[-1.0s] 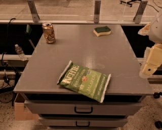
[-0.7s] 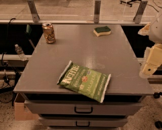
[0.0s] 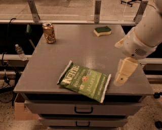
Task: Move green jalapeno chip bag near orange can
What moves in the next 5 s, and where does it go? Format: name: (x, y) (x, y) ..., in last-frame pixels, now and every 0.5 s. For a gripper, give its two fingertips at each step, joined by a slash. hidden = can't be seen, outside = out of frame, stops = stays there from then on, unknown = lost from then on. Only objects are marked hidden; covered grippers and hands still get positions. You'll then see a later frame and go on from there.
green jalapeno chip bag: (84, 81) (84, 81) (84, 81) (83, 79) (83, 78) (87, 70) (100, 48) (101, 44) (102, 36) (100, 26) (90, 22)
robot gripper: (117, 84)/(116, 45) (103, 91)/(102, 56) (94, 97)/(93, 68) (91, 93)/(92, 69) (91, 90)/(91, 72) (96, 79)/(96, 68) (112, 58)/(112, 46) (113, 52)/(114, 40) (113, 44)/(115, 32) (107, 34)/(110, 24) (94, 28)/(96, 21)

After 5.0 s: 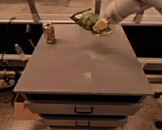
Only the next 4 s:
green jalapeno chip bag: (90, 22) (84, 23) (77, 24) (73, 28) (69, 31) (65, 34) (63, 36) (62, 38) (62, 38)
orange soda can: (49, 33) (49, 33) (49, 33) (49, 33) (49, 33) (49, 33) (47, 33) (45, 34) (45, 34)
robot gripper: (94, 28)/(96, 21) (86, 28)/(88, 22) (79, 28)/(81, 23) (73, 32)/(75, 26) (68, 35)/(70, 29) (64, 38)/(66, 32) (60, 40)/(66, 30) (58, 38)/(68, 26) (62, 32)/(72, 20)

